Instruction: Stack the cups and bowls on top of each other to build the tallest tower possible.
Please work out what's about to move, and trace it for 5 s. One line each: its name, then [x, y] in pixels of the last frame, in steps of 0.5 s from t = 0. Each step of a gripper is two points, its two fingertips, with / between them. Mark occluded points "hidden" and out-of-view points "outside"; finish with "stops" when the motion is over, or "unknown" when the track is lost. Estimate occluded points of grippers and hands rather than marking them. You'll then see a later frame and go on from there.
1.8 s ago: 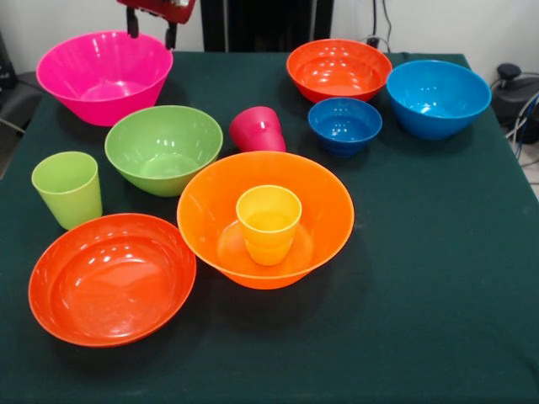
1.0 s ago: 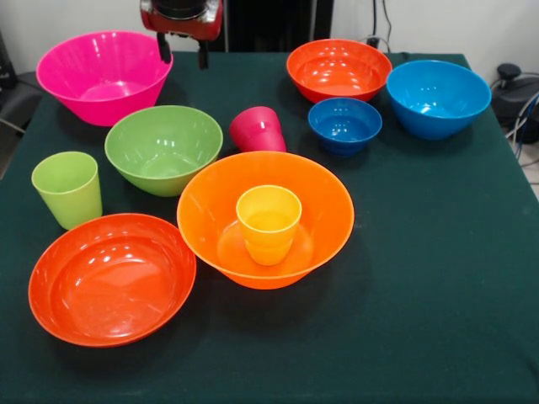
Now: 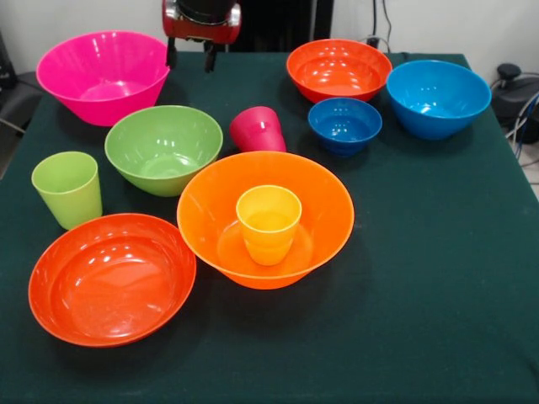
large pink bowl: [104, 78] [104, 78] [104, 78] [104, 78] [104, 78] [102, 80] [94, 81] [96, 74] [101, 66] [106, 59] [111, 43]
gripper: [207, 70]/[180, 68] [198, 73]/[171, 70] [194, 78]/[168, 75] [188, 85]/[162, 82] [181, 89]/[155, 85] [162, 90]/[162, 90] [157, 87]/[157, 87] [163, 77]/[163, 77] [177, 56]/[177, 56] [183, 49]/[183, 49] [185, 30]/[185, 30]

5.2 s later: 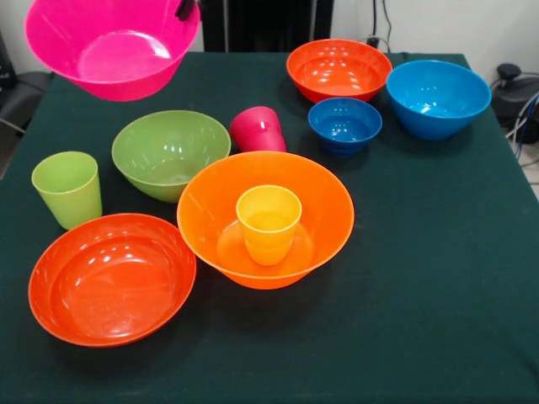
large pink bowl: [113, 36] [130, 36] [162, 63] [183, 95] [194, 111] [199, 119] [208, 114] [234, 83] [235, 83] [226, 100] [220, 114]
gripper: [192, 21]/[192, 21] [217, 23]/[217, 23] [250, 48]/[250, 48] [272, 84]/[272, 84] [291, 99]/[291, 99] [292, 104]/[292, 104] [301, 100]/[301, 100] [331, 72]/[331, 72] [335, 75]/[335, 75] [320, 98]/[320, 98] [309, 112]/[309, 112]

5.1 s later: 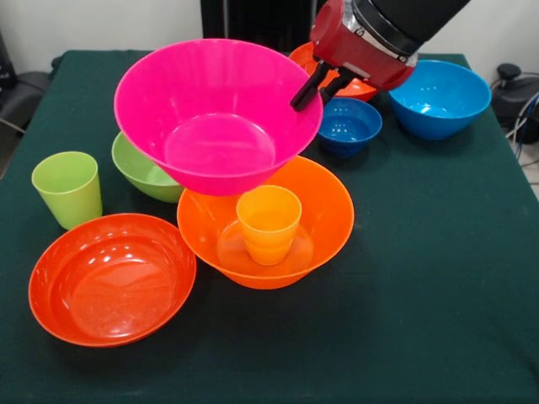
large pink bowl: [219, 117] [216, 116] [230, 123] [244, 135] [248, 147] [255, 162] [262, 175] [265, 175] [268, 177] stops
gripper: [307, 113]/[307, 113] [304, 112]/[304, 112] [318, 117]/[318, 117] [331, 129]/[331, 129] [330, 139]/[330, 139] [332, 152]/[332, 152] [343, 166]/[343, 166] [345, 166]/[345, 166] [350, 167]/[350, 167] [353, 169]/[353, 169] [354, 168]/[354, 168]

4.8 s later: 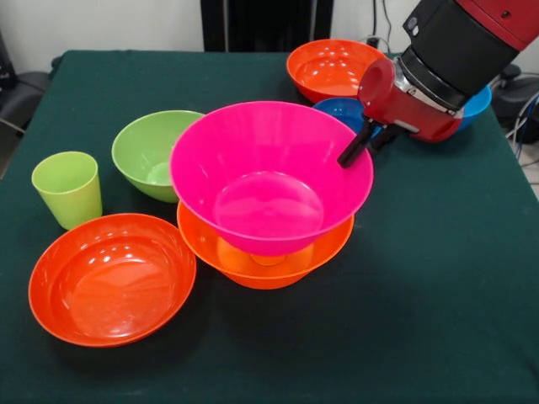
large pink bowl: [271, 178] [272, 176] [259, 189] [259, 194] [264, 194] [272, 194] stops
gripper: [353, 169]/[353, 169] [355, 166]/[355, 166] [371, 162]/[351, 154] [384, 155]/[353, 141] [384, 155]/[353, 141] [384, 155]/[353, 141] [398, 124]/[366, 112] [425, 59]/[392, 47] [436, 46]/[403, 35] [408, 67]/[378, 57] [386, 66]/[359, 55]

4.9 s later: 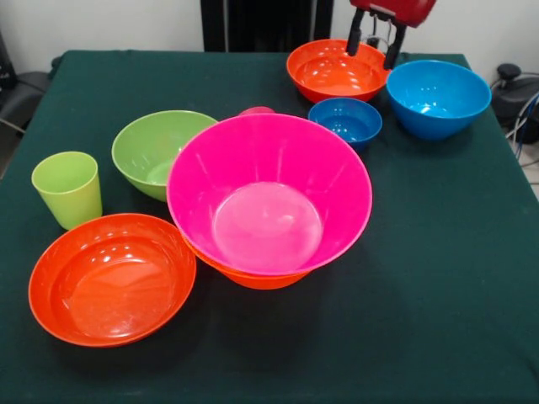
smaller red-orange bowl: [339, 73] [339, 73] [339, 73] [339, 73] [339, 73] [339, 73] [339, 73] [339, 73] [339, 72] [337, 70] [327, 74]
small dark blue bowl: [344, 126] [344, 126] [344, 126] [344, 126] [344, 126] [344, 126] [344, 126] [344, 126] [344, 126] [352, 128] [376, 129]
gripper: [386, 67]/[359, 56] [397, 59]/[372, 46] [403, 71]/[382, 56] [386, 76]/[369, 60] [401, 73]/[387, 56] [379, 84]/[368, 66] [361, 88]/[351, 70] [356, 88]/[347, 70] [372, 103]/[364, 85] [368, 125]/[362, 108] [394, 122]/[385, 105]

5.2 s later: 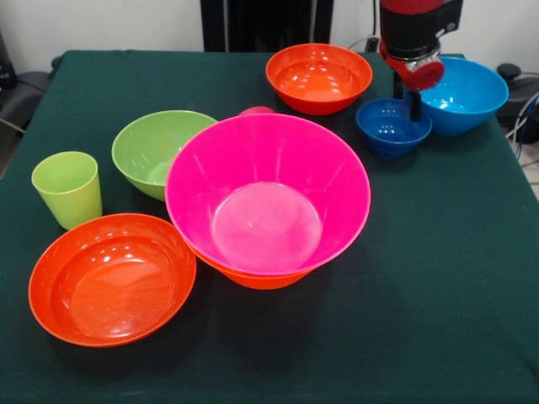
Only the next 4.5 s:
small dark blue bowl: [393, 127] [401, 126] [427, 121] [430, 125] [416, 139] [399, 155] [400, 166] [430, 169] [463, 156] [497, 125]
light blue bowl: [456, 96] [458, 93] [457, 84] stops
gripper: [413, 117]/[401, 102] [415, 114]/[401, 100] [406, 104]/[406, 104] [401, 106]/[401, 106] [386, 119]/[386, 119] [358, 137]/[358, 137] [368, 147]/[368, 147] [399, 150]/[399, 150] [426, 143]/[426, 143] [465, 109]/[465, 109]

